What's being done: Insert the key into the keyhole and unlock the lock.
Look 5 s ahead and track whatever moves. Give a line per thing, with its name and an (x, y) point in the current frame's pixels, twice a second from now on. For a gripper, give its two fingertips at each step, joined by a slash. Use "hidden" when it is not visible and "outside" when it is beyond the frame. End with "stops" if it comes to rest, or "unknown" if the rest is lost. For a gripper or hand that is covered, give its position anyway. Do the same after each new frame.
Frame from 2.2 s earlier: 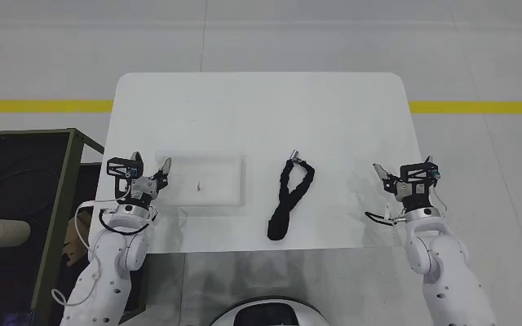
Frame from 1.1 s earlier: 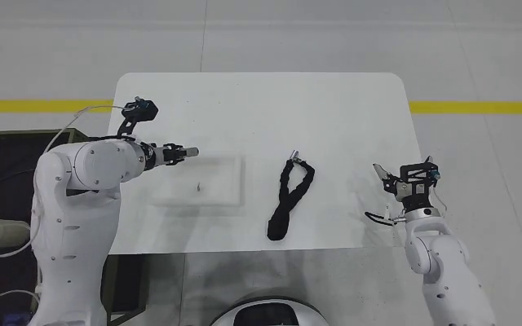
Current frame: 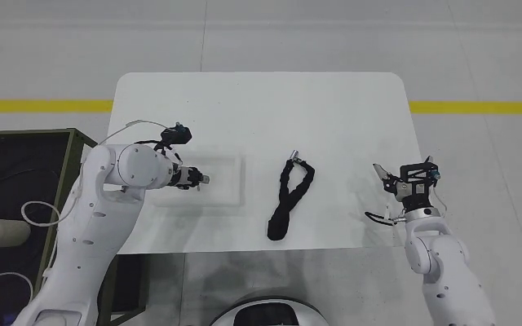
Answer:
small silver key: (198, 187) (198, 187) (193, 185) (190, 156) (192, 140) stops
robot's left gripper: (188, 179)/(210, 180) (192, 182)/(209, 183) (192, 179)/(193, 179) (188, 152)/(188, 152) (188, 136)/(188, 136) stops
robot's right gripper: (373, 166)/(427, 159) (373, 166)/(427, 159) (373, 166)/(427, 159) (373, 166)/(427, 159) (373, 166)/(427, 159) (373, 166)/(427, 159) (307, 169)/(347, 155) (293, 167)/(339, 149) (253, 188)/(292, 182) (270, 171)/(293, 170) (283, 165)/(283, 165)

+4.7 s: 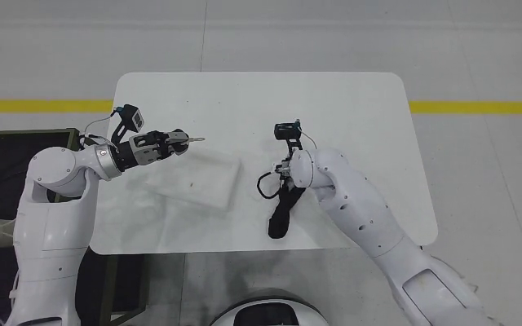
small silver key: (192, 140) (192, 140) (192, 140) (194, 141) (206, 145) (217, 149) (224, 151) (224, 150) (226, 151) (231, 155) (235, 157)
black chain lock with silver cylinder: (289, 193) (289, 193) (287, 185) (279, 174) (290, 175) (302, 176) (303, 177) (287, 176) (277, 177) stops
robot's left gripper: (189, 136)/(188, 136) (189, 136)/(188, 136) (189, 136)/(188, 136) (189, 136)/(188, 136) (199, 141)/(199, 140) (218, 144)/(218, 144) (221, 147)/(221, 147) (219, 146)/(219, 146) (225, 152)/(225, 152) (226, 151)/(226, 151) (232, 154)/(232, 154)
robot's right gripper: (279, 169)/(290, 169) (283, 159)/(284, 159) (279, 165)/(279, 165) (286, 155)/(286, 155) (285, 164)/(285, 164) (299, 174)/(299, 173) (303, 166)/(303, 165) (285, 159)/(285, 158) (284, 164)/(284, 164) (277, 162)/(277, 162) (276, 164)/(276, 164)

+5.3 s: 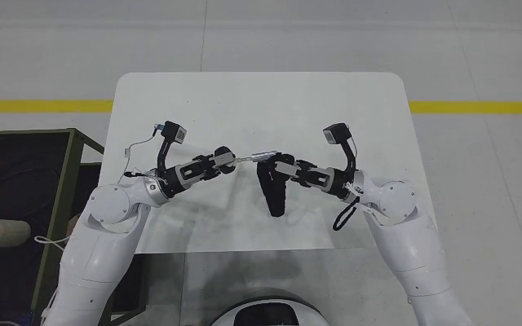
small silver key: (238, 160) (235, 158) (231, 155) (211, 134) (186, 108) (161, 81) (197, 130) (214, 172) (224, 182) (227, 188) (230, 188)
black chain lock with silver cylinder: (272, 180) (270, 179) (268, 177) (270, 175) (273, 174) (276, 172) (281, 170) (287, 177) (280, 185) (268, 201) (265, 203)
robot's left gripper: (235, 155)/(235, 155) (236, 157)/(236, 157) (232, 151)/(232, 151) (221, 140)/(221, 140) (199, 118)/(199, 118) (157, 85)/(158, 86) (195, 125)/(196, 125) (216, 178)/(216, 178) (224, 189)/(225, 189) (228, 193)/(228, 193) (229, 193)/(230, 193)
robot's right gripper: (274, 166)/(274, 166) (271, 168)/(271, 168) (271, 163)/(271, 163) (276, 161)/(275, 161) (279, 159)/(278, 159) (280, 158)/(279, 158) (285, 153)/(285, 153) (292, 163)/(291, 163) (283, 177)/(282, 177) (269, 190)/(269, 190) (266, 191)/(266, 190)

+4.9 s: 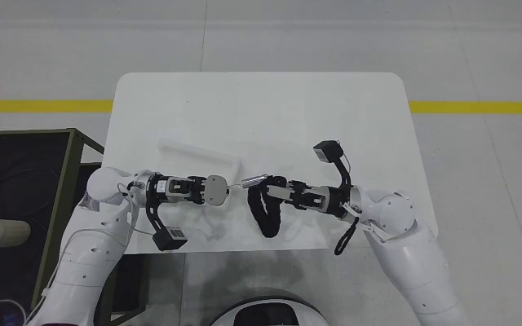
small silver key: (229, 187) (231, 188) (230, 189) (231, 193) (233, 198) (232, 201) (229, 197) (236, 178) (232, 181) (228, 183) (228, 183)
black chain lock with silver cylinder: (265, 203) (264, 203) (263, 206) (262, 208) (264, 210) (260, 214) (259, 210) (274, 193) (266, 200) (264, 199) (261, 197)
robot's left gripper: (229, 193)/(230, 193) (231, 194)/(231, 194) (230, 196)/(231, 196) (232, 200)/(232, 200) (233, 207)/(233, 207) (233, 209)/(233, 209) (227, 202)/(235, 205) (213, 186)/(223, 189) (222, 186)/(229, 189) (226, 187)/(226, 187) (227, 186)/(227, 187)
robot's right gripper: (266, 190)/(266, 190) (265, 192)/(265, 192) (264, 193)/(264, 193) (261, 199)/(261, 199) (264, 203)/(264, 203) (260, 205)/(260, 205) (260, 200)/(260, 200) (274, 183)/(273, 183) (270, 186)/(270, 186) (263, 189)/(263, 189) (259, 190)/(259, 189)

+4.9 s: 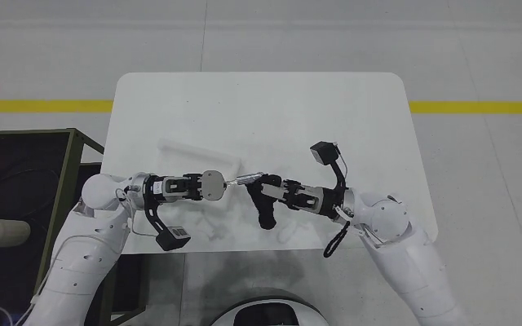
small silver key: (228, 183) (228, 183) (232, 177) (239, 168) (241, 166) (241, 166) (245, 161) (241, 164) stops
black chain lock with silver cylinder: (262, 196) (259, 198) (262, 196) (269, 190) (272, 188) (274, 187) (277, 184) (273, 184) (271, 184) stops
robot's left gripper: (227, 187)/(227, 187) (227, 187)/(227, 187) (172, 158)/(216, 181) (147, 114)/(201, 174) (167, 104)/(187, 174) (168, 105)/(189, 175) (195, 115)/(167, 115) (224, 163)/(214, 158) (228, 162)/(228, 161) (231, 165)/(223, 161) (232, 166)/(232, 166)
robot's right gripper: (260, 189)/(260, 188) (257, 190)/(257, 190) (274, 175)/(274, 175) (275, 176)/(275, 176) (276, 175)/(276, 175) (276, 175)/(276, 175) (281, 172)/(280, 171) (275, 173)/(275, 173) (270, 173)/(270, 173) stops

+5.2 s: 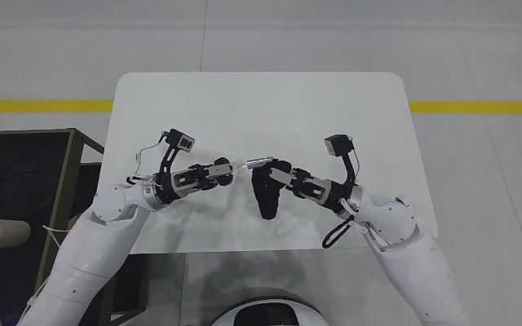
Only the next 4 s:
small silver key: (238, 167) (237, 168) (239, 167) (241, 168) (242, 166) (246, 162) (256, 158) (272, 170) (280, 170)
black chain lock with silver cylinder: (267, 186) (266, 187) (266, 187) (267, 186) (266, 187) (269, 187) (275, 187) (281, 192) (285, 192)
robot's left gripper: (233, 167)/(233, 167) (235, 167)/(235, 167) (236, 165)/(236, 165) (244, 169)/(244, 169) (243, 168)/(243, 169) (245, 164)/(246, 165) (212, 130)/(230, 157) (206, 138)/(201, 147) (206, 139)/(201, 148)
robot's right gripper: (269, 173)/(269, 172) (267, 176)/(267, 175) (267, 175)/(267, 175) (270, 174)/(270, 173) (269, 173)/(269, 173) (269, 173)/(269, 173) (292, 163)/(293, 163) (294, 170)/(316, 172) (296, 164)/(336, 161)

